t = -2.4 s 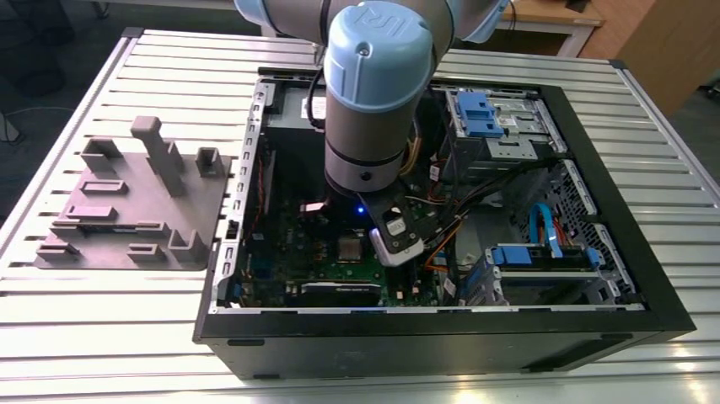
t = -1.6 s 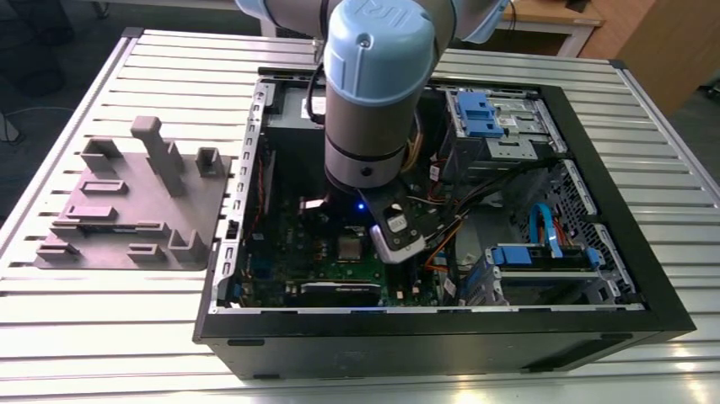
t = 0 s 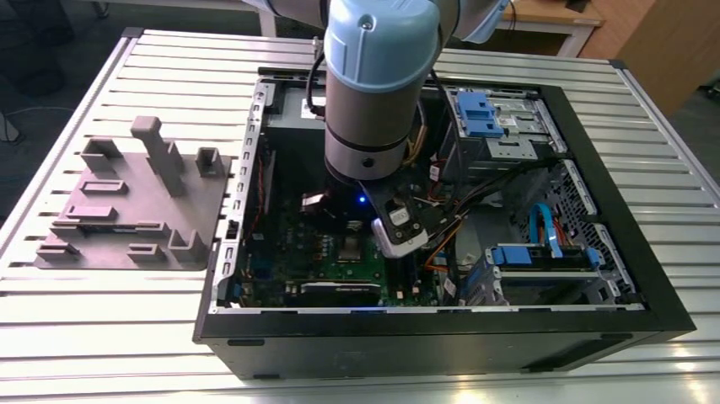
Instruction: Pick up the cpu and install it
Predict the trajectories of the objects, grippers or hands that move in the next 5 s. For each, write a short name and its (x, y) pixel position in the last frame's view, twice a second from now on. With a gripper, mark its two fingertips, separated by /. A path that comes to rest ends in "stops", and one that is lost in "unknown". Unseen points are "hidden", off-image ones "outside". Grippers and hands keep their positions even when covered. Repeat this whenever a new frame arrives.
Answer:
gripper: (364, 246)/(347, 246) (356, 246)/(355, 246) (356, 246)/(355, 246) (355, 246)/(355, 246) (355, 246)/(355, 246) (355, 244)/(355, 244) (356, 240)/(356, 240) stops

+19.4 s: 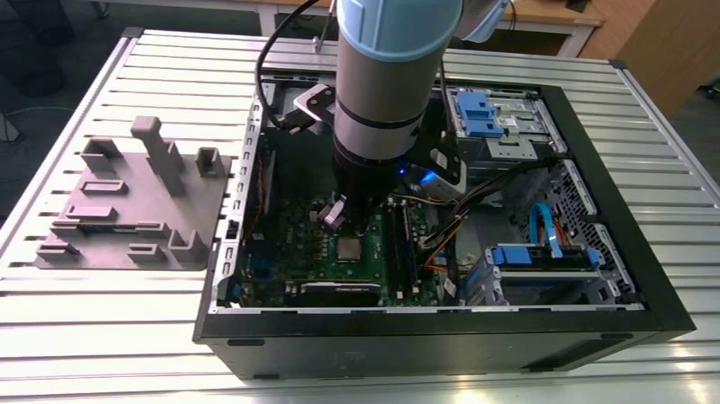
gripper: (362, 230)/(362, 230) (362, 230)/(362, 230) (362, 230)/(361, 230) (361, 230)/(361, 230) (361, 230)/(361, 230) (361, 230)/(361, 230) (361, 226)/(361, 226) (361, 223)/(361, 223) (361, 223)/(361, 223) (367, 222)/(367, 222) (372, 219)/(372, 219)

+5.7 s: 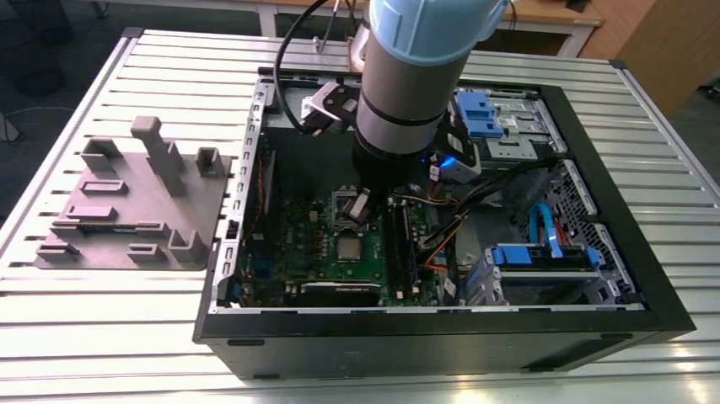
gripper: (375, 216)/(374, 216) (375, 216)/(374, 216) (374, 215)/(374, 215) (374, 214)/(374, 214) (375, 212)/(375, 212) (378, 209)/(378, 209) (380, 205)/(380, 205) (383, 202)/(383, 202) (384, 198)/(384, 198) stops

